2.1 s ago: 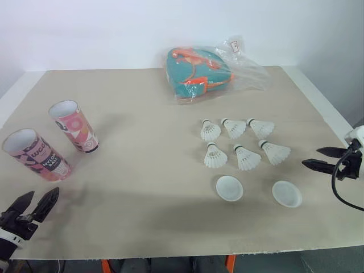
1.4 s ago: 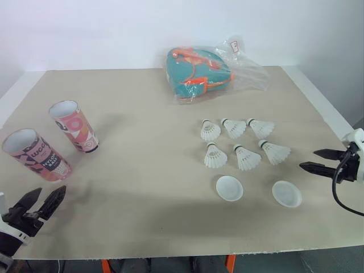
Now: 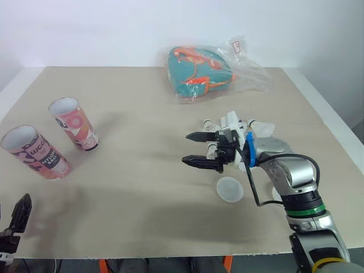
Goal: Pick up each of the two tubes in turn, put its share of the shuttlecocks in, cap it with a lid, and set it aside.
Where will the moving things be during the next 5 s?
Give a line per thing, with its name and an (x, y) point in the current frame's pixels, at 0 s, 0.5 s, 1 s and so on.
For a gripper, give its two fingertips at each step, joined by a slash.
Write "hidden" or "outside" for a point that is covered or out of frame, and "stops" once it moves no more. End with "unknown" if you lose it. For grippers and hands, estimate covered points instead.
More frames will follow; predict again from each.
pink tube with dark lettering: (38, 154) (36, 153) (35, 152) (36, 148) (39, 156) (81, 175) (109, 186) (113, 184) (117, 185) (119, 187) (121, 187)
white shuttlecock: (215, 156) (215, 156) (215, 156) (215, 156) (215, 156) (216, 156) (218, 157) (223, 157) (230, 155) (223, 155) (192, 144)
white shuttlecock: (210, 130) (210, 130) (210, 130) (210, 130) (210, 130) (211, 131) (213, 131) (217, 132) stops
white shuttlecock: (246, 158) hidden hidden hidden hidden hidden (250, 159) (254, 160) (258, 159) (261, 157) hidden
left gripper: (0, 202)/(28, 193) (20, 180)/(48, 177) (41, 158)/(68, 160) (42, 154)/(69, 156) (39, 162)/(69, 165) (76, 177)/(90, 191) (100, 186)/(105, 205) (104, 185)/(108, 204) (108, 186)/(113, 205) (110, 188)/(115, 207) (112, 188)/(117, 208)
right gripper: (185, 137)/(182, 160) (188, 138)/(182, 163) (191, 139)/(183, 165) (192, 141)/(184, 167) (192, 143)/(185, 169) (204, 154)/(193, 177) (213, 160)/(198, 178) (219, 156)/(201, 170) (226, 158)/(209, 164) (220, 158)/(215, 160) (191, 150)/(187, 153)

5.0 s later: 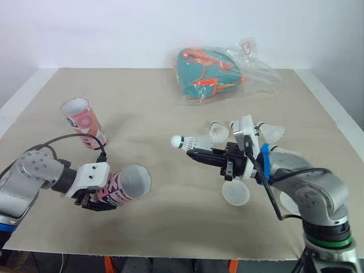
pink tube with dark lettering: (121, 187) (121, 185) (123, 186) (127, 185) (130, 181) stops
white shuttlecock: (192, 144) (174, 153) (162, 160) (155, 166) (137, 176) (134, 179) stops
white shuttlecock: hidden (243, 162) (239, 162) (235, 161) stops
left gripper: (112, 188)/(117, 208) (112, 188)/(117, 207) (114, 189)/(119, 208) (117, 190)/(121, 209) (120, 185)/(124, 205) stops
right gripper: (191, 150)/(187, 153) (175, 163)/(173, 166) (165, 170)/(163, 172) (160, 171)/(162, 180) (160, 158)/(169, 189) (190, 131)/(177, 147) (206, 131)/(188, 146) (210, 132)/(192, 145) (211, 132)/(194, 142) (210, 131)/(198, 137) (208, 129)/(203, 132)

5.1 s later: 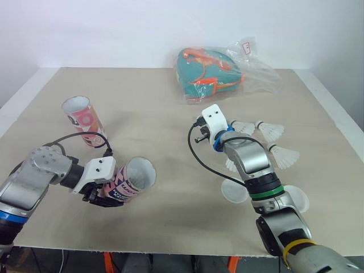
pink tube with dark lettering: (129, 181) (130, 180) (131, 180) (131, 179) (131, 179) (131, 179) (134, 178) (140, 176) stops
white shuttlecock: hidden hidden (176, 146) (163, 156) (150, 165) (139, 174) (141, 173) (146, 172) stops
white shuttlecock: (236, 160) (237, 160) (238, 160) (239, 160) (239, 160) (240, 160) (242, 160) (251, 159) (259, 156) (249, 149) (196, 147)
white round lid: (235, 190) (236, 190) (237, 190) (237, 190) (237, 190) (237, 190) (238, 190) (244, 190) stops
left gripper: (119, 185)/(124, 204) (120, 184)/(125, 204) (121, 184)/(126, 203) (121, 183)/(126, 203) (122, 183)/(126, 202) (122, 183)/(126, 202) (124, 182)/(129, 202) (130, 179)/(134, 199) stops
right gripper: (208, 129)/(204, 131) (200, 140)/(197, 143) (193, 152)/(191, 156) (181, 159)/(179, 162) (169, 161)/(171, 171) (171, 150)/(183, 183) (222, 160)/(216, 184) (245, 160)/(230, 177) (258, 155)/(243, 164) (242, 151)/(238, 154) (193, 156)/(191, 159)

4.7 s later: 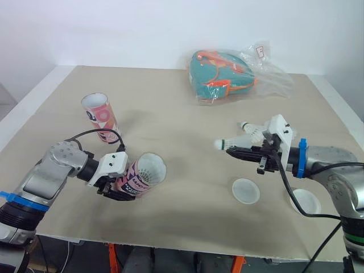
pink tube with dark lettering: (141, 175) (140, 175) (139, 175) (138, 176) (138, 176) (136, 174) (135, 173) (137, 171) (148, 164) (161, 151) (171, 158)
white shuttlecock: (236, 144) (170, 149) (158, 160) (146, 171) (146, 171) (145, 168) (142, 167) (145, 165) (153, 157) (163, 142) (173, 149)
left gripper: (131, 179)/(136, 198) (131, 179)/(135, 198) (129, 179)/(134, 198) (128, 180)/(133, 199) (128, 180)/(133, 199) (128, 179)/(133, 198) (127, 178)/(132, 198) (130, 176)/(134, 196) (145, 169)/(149, 189) (166, 158)/(169, 181) (176, 163)/(180, 185)
right gripper: (229, 148)/(226, 151) (169, 161)/(167, 164) (162, 150)/(165, 165) (154, 140)/(162, 165) (155, 157)/(156, 160) (136, 165)/(138, 169) (137, 165)/(138, 168) (153, 153)/(154, 156) (206, 149)/(208, 156) (238, 162)/(242, 180) (240, 169)/(242, 181)

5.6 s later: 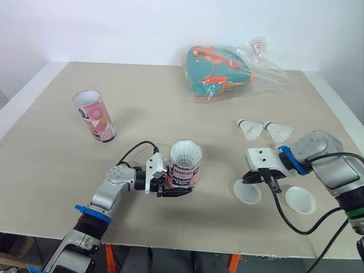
white round lid: (247, 191) (220, 172) (193, 153) (190, 153) (189, 154) (186, 156) (186, 156) (186, 156) (185, 156) (182, 156) (185, 157)
right gripper: (242, 178)/(243, 182) (213, 157)/(214, 162) (183, 136)/(185, 141) (181, 138)/(183, 143) (181, 141)/(184, 147) (170, 127)/(183, 152) (175, 132)/(183, 148) (181, 143)/(183, 146) (177, 155)/(179, 158) (180, 149)/(183, 156) (200, 129)/(206, 149)

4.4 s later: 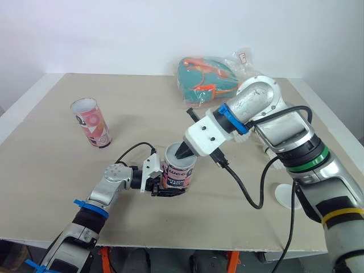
pink tube with dark lettering: (179, 167) (183, 168) (182, 168) (180, 169) (176, 172) (171, 171) (168, 169) (170, 167) (282, 81) (310, 105) (339, 128)
white round lid: (181, 156) (185, 158) (184, 155) (182, 156) (178, 159) (170, 158) (167, 155) (169, 151) (299, 55) (329, 81) (358, 107)
left gripper: (182, 171)/(185, 191) (187, 172)/(190, 193) (183, 169)/(186, 195) (166, 167)/(170, 195) (141, 166)/(147, 195) (140, 165)/(148, 199) (136, 166)/(146, 198) (142, 163)/(152, 195) (179, 125)/(191, 150) (193, 125)/(205, 150) (207, 125)/(219, 149)
right gripper: (175, 155)/(177, 159) (197, 125)/(204, 144) (212, 145)/(212, 170) (209, 158)/(207, 186) (193, 166)/(193, 195) (177, 162)/(177, 189) (169, 163)/(168, 191) (165, 164)/(162, 183) (271, 81)/(260, 87) (301, 105)/(289, 110) (330, 128)/(318, 134)

